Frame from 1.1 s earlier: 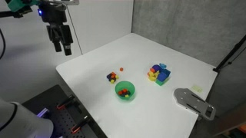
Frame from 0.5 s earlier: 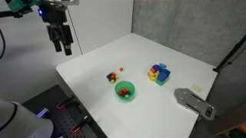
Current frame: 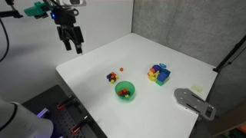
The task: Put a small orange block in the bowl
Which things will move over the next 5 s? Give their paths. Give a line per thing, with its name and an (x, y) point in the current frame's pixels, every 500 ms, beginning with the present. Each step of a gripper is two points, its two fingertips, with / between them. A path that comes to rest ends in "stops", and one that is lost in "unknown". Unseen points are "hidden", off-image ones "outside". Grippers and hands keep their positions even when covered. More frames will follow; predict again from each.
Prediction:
gripper: (80, 54)/(70, 51) (92, 52)/(82, 49) (102, 52)/(93, 49) (110, 54)/(101, 51) (115, 57)/(107, 54) (121, 59)/(114, 55) (123, 59)/(116, 55) (123, 63)/(116, 59) (124, 67)/(117, 63) (124, 70)/(117, 66) (124, 70)/(117, 67)

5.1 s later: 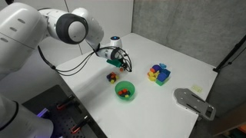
small orange block: (121, 69) (122, 69) (124, 68) (127, 67) (127, 70) (126, 76) (124, 84) (124, 92) (124, 95) stops
gripper: (125, 70)/(118, 67) (124, 70)/(120, 69) (125, 69)/(123, 68) (129, 66)/(126, 65) (130, 70)/(127, 69) (128, 77)/(125, 75) (126, 85)/(123, 83) (127, 89)/(121, 85) (128, 83)/(120, 78) (122, 75)/(114, 69) (116, 68)/(107, 62)

